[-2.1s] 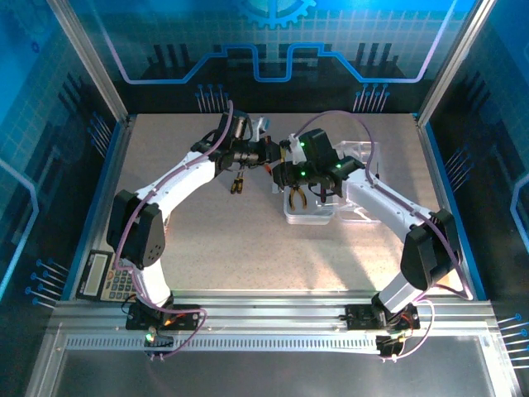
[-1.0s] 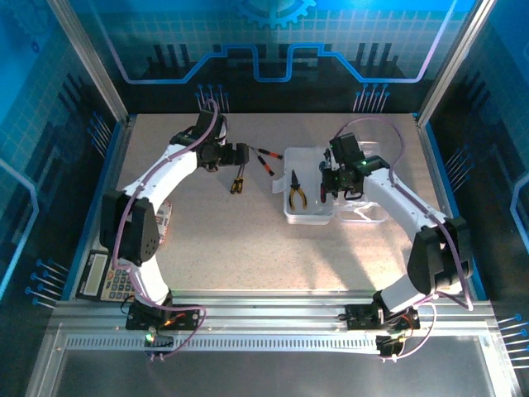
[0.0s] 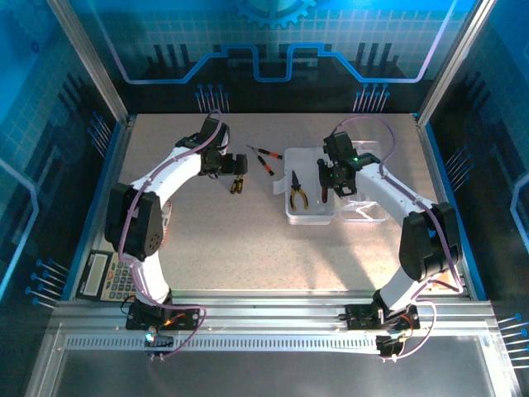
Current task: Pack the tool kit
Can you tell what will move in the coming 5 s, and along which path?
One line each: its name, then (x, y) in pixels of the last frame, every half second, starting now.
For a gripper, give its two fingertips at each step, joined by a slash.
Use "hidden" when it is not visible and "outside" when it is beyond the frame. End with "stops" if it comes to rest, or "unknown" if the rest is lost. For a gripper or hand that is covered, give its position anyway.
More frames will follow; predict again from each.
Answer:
yellow and black screwdriver: (239, 174) (237, 173) (235, 173) (231, 172) (246, 141) (279, 146) (295, 149) (332, 157) (362, 168) (357, 173) (354, 174)
robot's left gripper: (214, 170)/(241, 169) (217, 187)/(237, 187) (222, 184)/(235, 184) (227, 184)/(228, 184) (244, 157)/(245, 157) (277, 161)/(277, 161) (282, 165)/(282, 165) (232, 157)/(254, 153) (197, 170)/(223, 167) (223, 168)/(248, 165) (243, 162)/(267, 158)
robot's right gripper: (326, 179)/(335, 178) (322, 172)/(338, 169) (321, 172)/(338, 169) (319, 172)/(337, 169) (293, 161)/(316, 159) (278, 151)/(292, 152) (278, 147)/(278, 147) (336, 150)/(337, 151) (360, 169)/(361, 169) (353, 168)/(363, 167) (352, 161)/(371, 160)

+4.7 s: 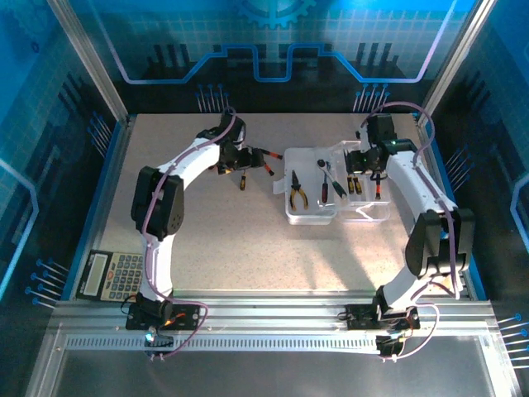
red and black precision screwdriver: (263, 162) (263, 162) (260, 162) (257, 163) stops
robot's left gripper: (233, 170)/(258, 165) (246, 162)/(267, 160) (244, 164)/(263, 165) (248, 168)/(258, 169) (249, 168)/(256, 169) (247, 169)/(254, 170) (245, 166)/(253, 167) (249, 165)/(254, 166) (249, 169)/(254, 170) (252, 168)/(252, 168) (255, 149)/(256, 149)

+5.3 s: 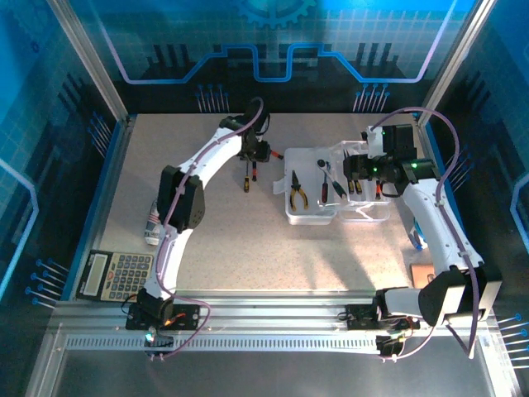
red and black precision screwdriver: (255, 164) (255, 164) (255, 165) (266, 165) (288, 165) (303, 165) (309, 165) (353, 158) (374, 176) (371, 178) (367, 179)
robot's left gripper: (252, 157)/(263, 158) (250, 167)/(259, 168) (252, 168)/(254, 168) (255, 162)/(256, 162) (279, 153)/(280, 153) (308, 168)/(309, 168) (309, 168)/(309, 168) (260, 155)/(281, 152) (227, 164)/(253, 163) (224, 162)/(251, 161) (204, 148)/(229, 147)
robot's right gripper: (348, 166)/(369, 165) (348, 166)/(369, 165) (347, 166)/(368, 165) (341, 166)/(371, 163) (325, 157)/(347, 159) (305, 149)/(317, 153) (307, 148)/(309, 148) (352, 142)/(353, 142) (372, 161)/(373, 161) (366, 166)/(371, 166) (347, 157)/(373, 157)

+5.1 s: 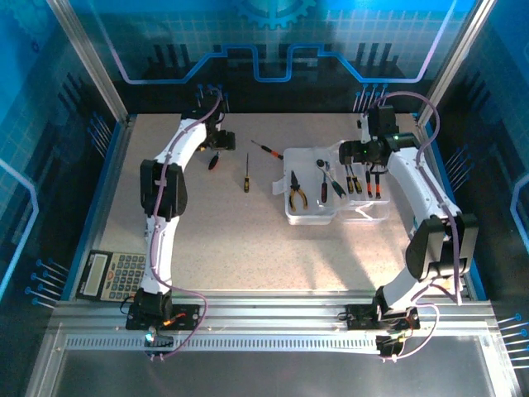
red and black ratchet wrench: (217, 154) (217, 154) (218, 159) (230, 174) (258, 171) (284, 174) (290, 174) (302, 172) (333, 170) (330, 178) (329, 178)
robot's left gripper: (205, 148)/(228, 148) (212, 154)/(224, 154) (217, 161)/(217, 160) (229, 172)/(229, 172) (263, 172)/(263, 172) (285, 171)/(285, 171) (289, 172)/(289, 172) (288, 173)/(291, 172) (225, 168)/(251, 161) (221, 187)/(247, 181) (223, 185)/(249, 179)
robot's right gripper: (346, 156)/(372, 155) (344, 154)/(372, 153) (353, 144)/(383, 143) (319, 174)/(344, 171) (285, 186)/(305, 182) (276, 197)/(294, 193) (279, 191)/(292, 189) (289, 190)/(291, 189) (333, 186)/(337, 186) (329, 191)/(334, 190) (327, 189)/(332, 189)

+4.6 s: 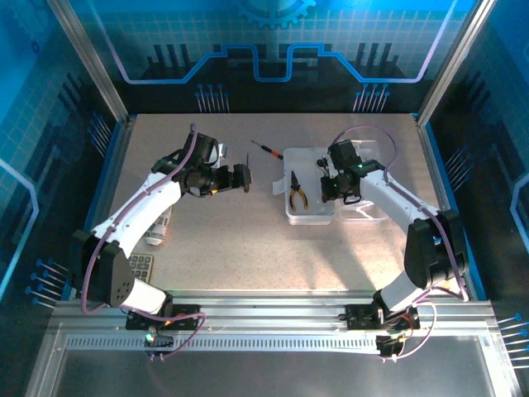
green-handled ratchet wrench: (331, 179) (331, 179) (331, 179) (331, 179) (331, 179) (332, 178) (334, 176) (339, 173) stops
red and black ratchet wrench: (330, 179) (329, 178) (329, 176) (329, 192) (327, 191) (327, 186) (330, 182) (335, 177) (342, 178) (339, 178) (332, 178)
robot's right gripper: (328, 191)/(333, 190) (328, 189)/(332, 188) (324, 191)/(329, 190) (331, 210)/(336, 209) (325, 207)/(330, 206) (325, 202)/(329, 201) (330, 195)/(335, 194) (337, 191)/(341, 190) (345, 189)/(350, 188) (336, 189)/(341, 187) (332, 191)/(337, 189)

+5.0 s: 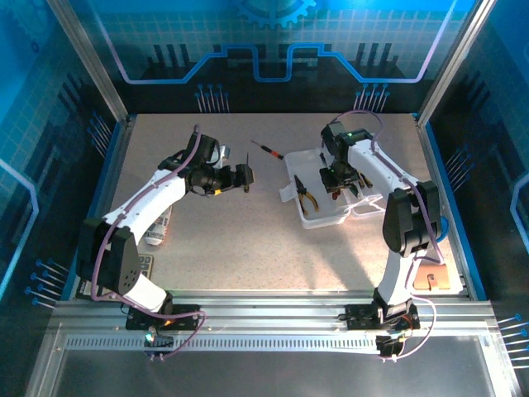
thin yellow and black screwdriver: (247, 173) (247, 173) (247, 173) (247, 173) (247, 173) (247, 173) (247, 173) (245, 173) (243, 174) (249, 175) (274, 171)
robot's left gripper: (226, 188)/(251, 181) (226, 188)/(251, 181) (226, 188)/(251, 181) (226, 188)/(251, 181) (226, 188)/(251, 181) (226, 189)/(250, 181) (225, 186)/(247, 182) (237, 186)/(253, 185) (242, 186)/(242, 186) (246, 179)/(246, 179) (281, 188)/(281, 188)
robot's right gripper: (332, 191)/(337, 189) (332, 190)/(337, 189) (340, 189)/(345, 187) (341, 189)/(345, 187) (332, 191)/(342, 188) (325, 188)/(349, 180) (321, 193)/(349, 185) (326, 195)/(355, 187) (326, 194)/(355, 187) (314, 186)/(341, 182) (295, 162)/(309, 164)

